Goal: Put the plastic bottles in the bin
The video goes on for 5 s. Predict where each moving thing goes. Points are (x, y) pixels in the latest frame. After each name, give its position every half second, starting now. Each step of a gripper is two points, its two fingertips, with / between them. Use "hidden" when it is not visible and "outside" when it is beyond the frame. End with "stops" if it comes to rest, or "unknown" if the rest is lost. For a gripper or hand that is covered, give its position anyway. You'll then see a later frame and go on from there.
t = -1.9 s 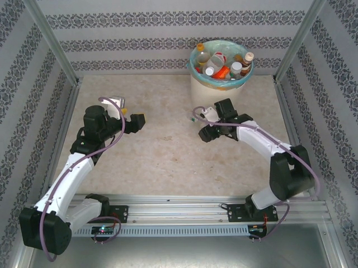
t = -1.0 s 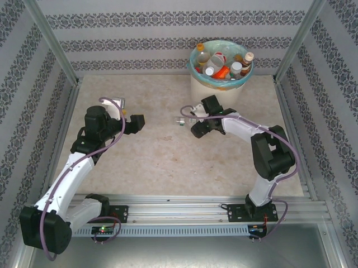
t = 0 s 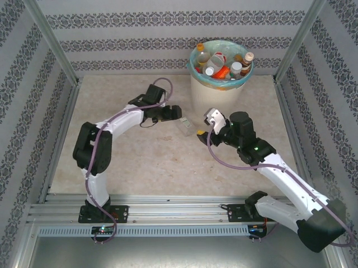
clear plastic bottle with green label: (184, 124) (183, 124) (182, 122) (179, 120) (168, 115) (153, 121) (154, 124) (166, 106) (189, 69) (202, 56) (204, 60)
robot's left gripper: (165, 117)/(179, 115) (175, 126)/(191, 125) (175, 129)/(192, 128) (177, 129)/(187, 128) (165, 123)/(174, 126) (152, 125)/(160, 134) (152, 128)/(160, 139) (143, 118)/(160, 135) (127, 110)/(148, 124) stops
robot's right gripper: (198, 131)/(209, 119) (202, 131)/(213, 119) (201, 132)/(212, 121) (200, 133)/(211, 122) (187, 122)/(197, 112) (150, 120)/(158, 109) (145, 114)/(150, 108) (153, 100)/(158, 94) (192, 42)/(201, 38) (192, 37)/(201, 33) (198, 43)/(207, 40)

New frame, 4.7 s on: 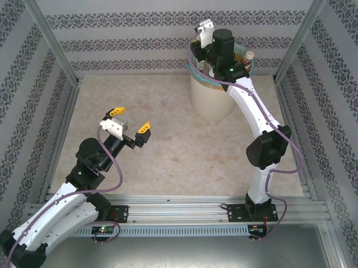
clear plastic bottle with green label: (203, 58) (204, 61) (205, 63) (206, 64) hidden hidden hidden hidden hidden hidden (223, 64)
robot's right gripper: (195, 41)/(204, 37) (197, 47)/(206, 44) (193, 55)/(201, 50) (197, 53)/(205, 49) (192, 60)/(206, 54) (191, 55)/(203, 50) (193, 46)/(202, 42) (207, 29)/(218, 24) (213, 47)/(221, 41) (208, 56)/(222, 47) (213, 49)/(224, 44)

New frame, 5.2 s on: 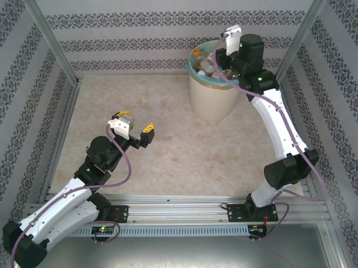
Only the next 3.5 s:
robot's left gripper: (130, 113)/(152, 124) (132, 113)/(153, 124) (132, 113)/(153, 124) (132, 113)/(153, 123) (103, 107)/(127, 107) (93, 132)/(114, 130) (103, 125)/(123, 125) (104, 125)/(123, 125)
robot's right gripper: (219, 49)/(229, 45) (228, 47)/(233, 46) (226, 52)/(231, 52) (224, 38)/(234, 36) (243, 59)/(256, 58) (234, 135)/(246, 134) (232, 130)/(244, 128) (236, 121)/(256, 124)

